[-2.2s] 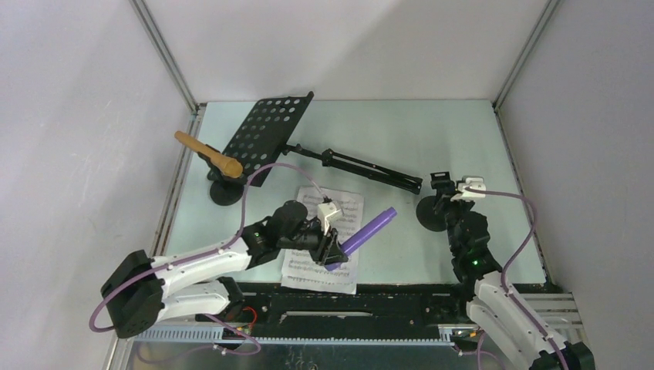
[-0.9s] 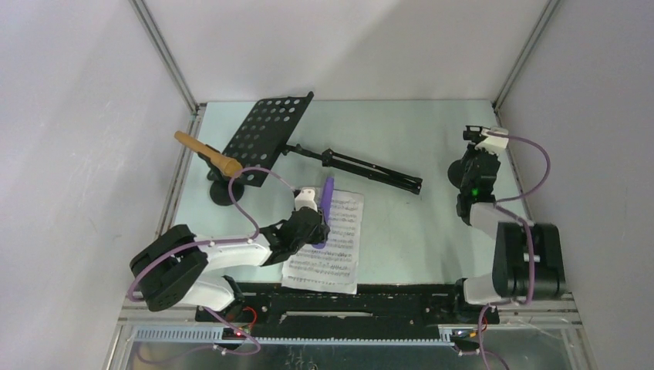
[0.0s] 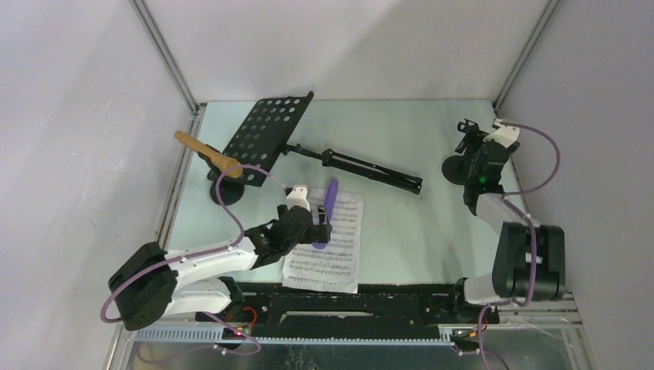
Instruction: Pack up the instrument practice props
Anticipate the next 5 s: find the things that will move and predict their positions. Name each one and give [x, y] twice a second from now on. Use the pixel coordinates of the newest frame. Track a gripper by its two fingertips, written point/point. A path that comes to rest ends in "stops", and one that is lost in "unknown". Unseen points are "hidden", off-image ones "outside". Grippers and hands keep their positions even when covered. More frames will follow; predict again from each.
gold toy microphone: [209, 154] [209, 154] [209, 154] [209, 154] [210, 155] [210, 156] [215, 171] [247, 183] [304, 173] [359, 182] [374, 192]
black round-base microphone stand: [223, 181] [223, 181] [223, 181] [223, 181] [223, 181] [223, 181] [231, 189] [270, 203] [324, 194] [368, 204] [377, 213]
robot's left gripper: [303, 225]/[330, 227] [263, 214]/[291, 206] [198, 173]/[226, 149] [187, 166]/[211, 142] [191, 167]/[212, 146] [205, 167]/[216, 155] [212, 177]/[222, 167] [248, 187]/[260, 180] [298, 171]/[312, 167] [357, 186]/[372, 184] [370, 192]/[384, 192]
robot's right gripper: [470, 135]/[496, 146] [471, 153]/[495, 169] [451, 172]/[474, 187] [442, 181]/[465, 194] [434, 186]/[457, 197] [429, 190]/[453, 198] [428, 196]/[452, 201] [427, 198]/[451, 202] [425, 202]/[449, 203] [433, 204]/[459, 207] [427, 210]/[452, 211]

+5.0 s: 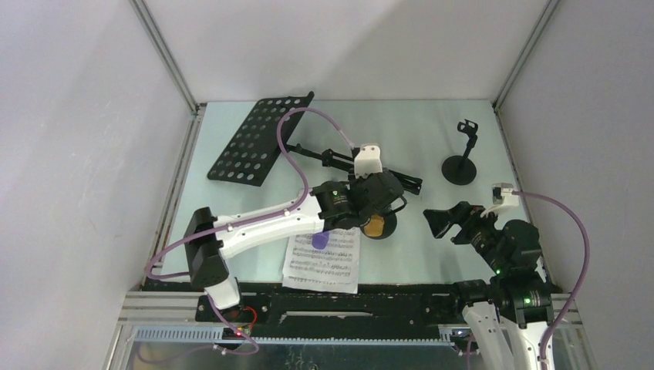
gold toy microphone: [375, 193] [380, 200] [382, 201] [376, 201] [369, 201] [367, 203] [370, 204] [371, 204] [367, 211] [345, 233] [344, 223]
black round-base microphone stand: [378, 214] [379, 216] [380, 219] [375, 220] [370, 221] [368, 224] [369, 227] [371, 225] [391, 215] [441, 195] [448, 201]
robot's left gripper: [370, 193]/[385, 192] [366, 200]/[392, 200] [366, 217]/[396, 222] [369, 224]/[383, 228] [350, 226]/[362, 232] [348, 226]/[358, 235] [350, 230]/[359, 239] [348, 226]/[358, 235] [345, 231]/[354, 240] [326, 248]/[335, 255] [337, 232]/[349, 234]
robot's right gripper: [426, 210]/[450, 211] [420, 214]/[444, 215] [418, 212]/[440, 214] [417, 211]/[439, 213] [394, 227]/[412, 212] [365, 238]/[380, 210] [360, 218]/[376, 198] [365, 206]/[366, 205] [390, 193]/[395, 189] [451, 168]/[459, 168] [463, 173]/[471, 173]

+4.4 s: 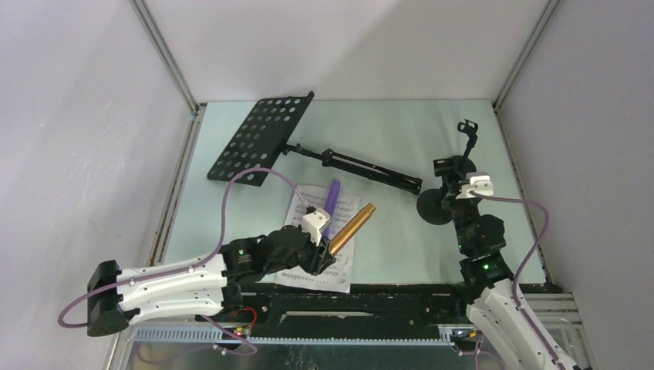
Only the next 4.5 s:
black round-base microphone stand: [439, 194] [447, 200] [452, 203] [455, 205] [461, 203] [471, 192] [472, 184] stops
robot's left gripper: [326, 250]/[335, 258] [336, 232]/[348, 235] [334, 238]/[346, 240] [329, 235]/[351, 237] [334, 230]/[362, 236] [331, 219]/[361, 226] [311, 216]/[343, 222] [294, 216]/[326, 221] [253, 204]/[286, 201] [202, 200]/[233, 185]
robot's right gripper: [446, 171]/[454, 170] [462, 171]/[470, 171] [466, 176]/[474, 177] [464, 180]/[472, 181] [475, 176]/[483, 178] [488, 166]/[496, 168] [484, 162]/[515, 174] [467, 188]/[489, 206] [427, 213]/[444, 226] [433, 211]/[454, 215]

